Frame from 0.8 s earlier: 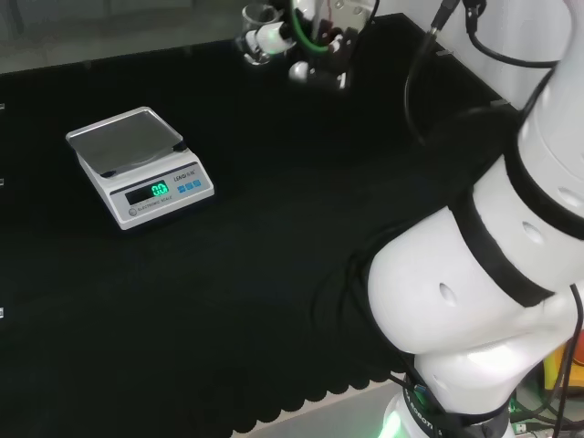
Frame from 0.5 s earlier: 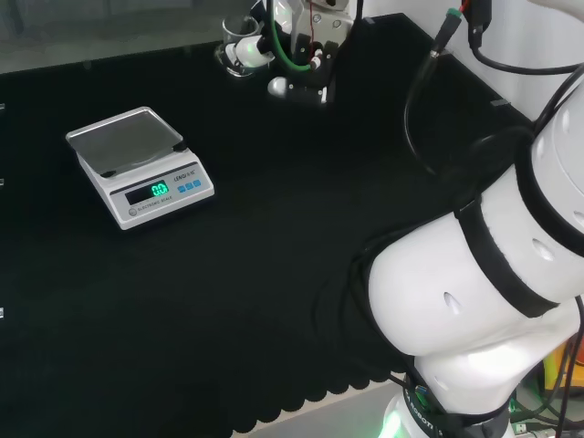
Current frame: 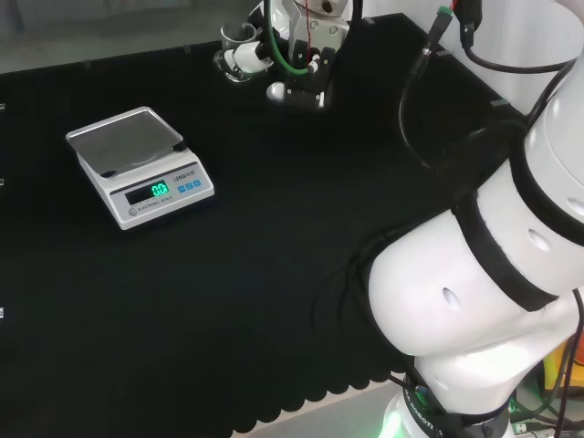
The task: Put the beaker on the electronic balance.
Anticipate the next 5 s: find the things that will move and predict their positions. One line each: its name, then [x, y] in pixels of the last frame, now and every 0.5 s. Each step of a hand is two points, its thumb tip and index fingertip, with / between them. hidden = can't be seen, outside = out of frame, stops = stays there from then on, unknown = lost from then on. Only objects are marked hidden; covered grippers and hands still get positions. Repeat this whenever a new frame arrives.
clear glass beaker: [237, 52] [216, 53] [196, 54] [165, 55] [101, 82] [111, 106] [118, 116] [120, 114] [122, 121] [126, 130] [128, 129]
five-fingered robot hand: [227, 59]/[244, 36] [204, 60]/[221, 37] [182, 60]/[199, 38] [151, 60]/[168, 40] [86, 86]/[104, 66] [96, 111]/[116, 89] [103, 120]/[123, 99] [104, 118]/[124, 97] [108, 124]/[126, 103] [113, 133]/[129, 111] [115, 129]/[132, 106]

